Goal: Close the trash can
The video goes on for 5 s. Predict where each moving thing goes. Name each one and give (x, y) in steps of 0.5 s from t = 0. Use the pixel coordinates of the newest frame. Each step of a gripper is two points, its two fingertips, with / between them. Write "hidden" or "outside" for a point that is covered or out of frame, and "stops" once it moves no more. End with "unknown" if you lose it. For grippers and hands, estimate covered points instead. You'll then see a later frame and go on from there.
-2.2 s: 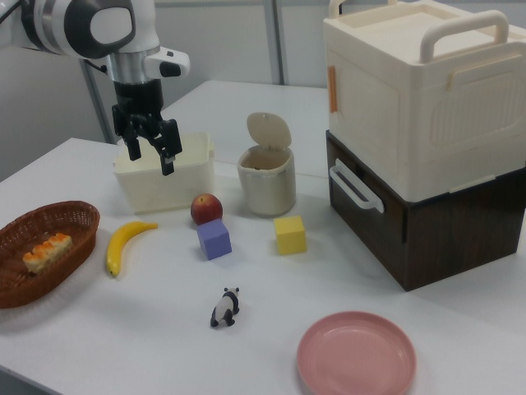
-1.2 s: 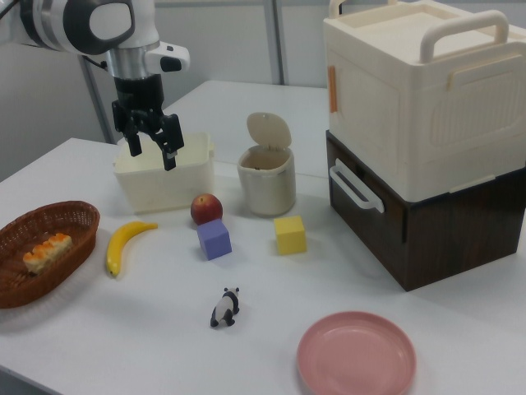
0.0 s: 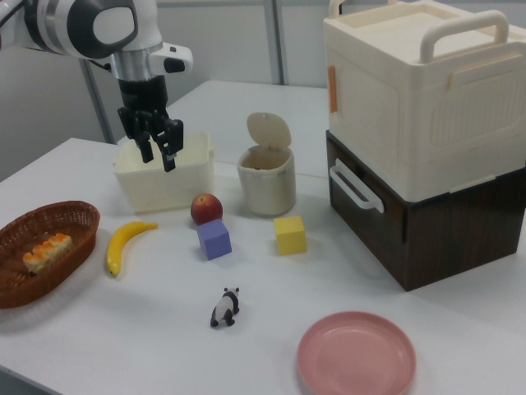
gripper: (170, 169)/(149, 161) (162, 166)/(160, 165) (185, 151)/(183, 150) (225, 121)/(223, 120) (253, 94)/(251, 94) (262, 90)/(260, 90) (266, 96)/(263, 95) (265, 106)/(263, 105) (265, 104)/(264, 104) (268, 114)/(267, 114) (269, 118)/(267, 118)

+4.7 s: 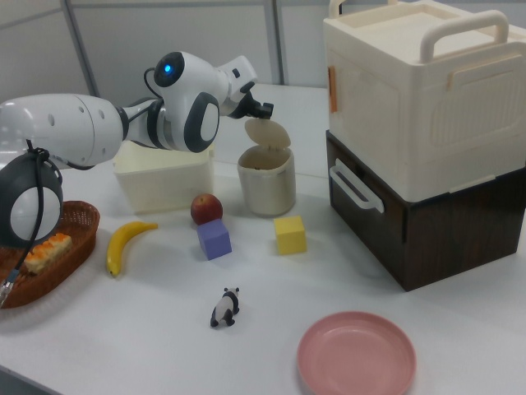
small white trash can: (267, 169) (267, 170) (267, 175) (267, 179) stops
gripper: (269, 117)/(267, 117) (269, 119)/(268, 119) (277, 133)/(276, 133) (273, 150)/(271, 150) (270, 160)/(269, 160) (269, 163)/(268, 163) (269, 163)/(268, 163) (269, 163)/(268, 163) (260, 137)/(258, 137) (210, 140)/(207, 139) (176, 161)/(160, 158)

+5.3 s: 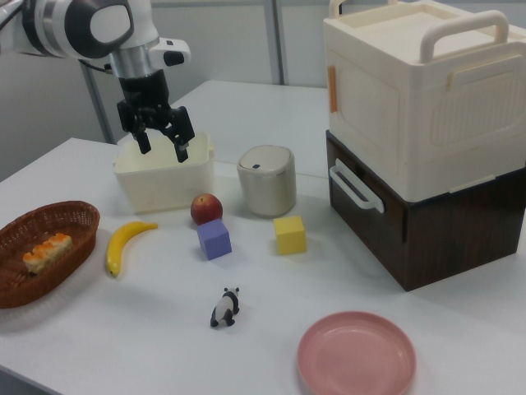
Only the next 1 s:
gripper: (182, 159)/(149, 153) (178, 155)/(145, 143) (174, 158)/(141, 146)

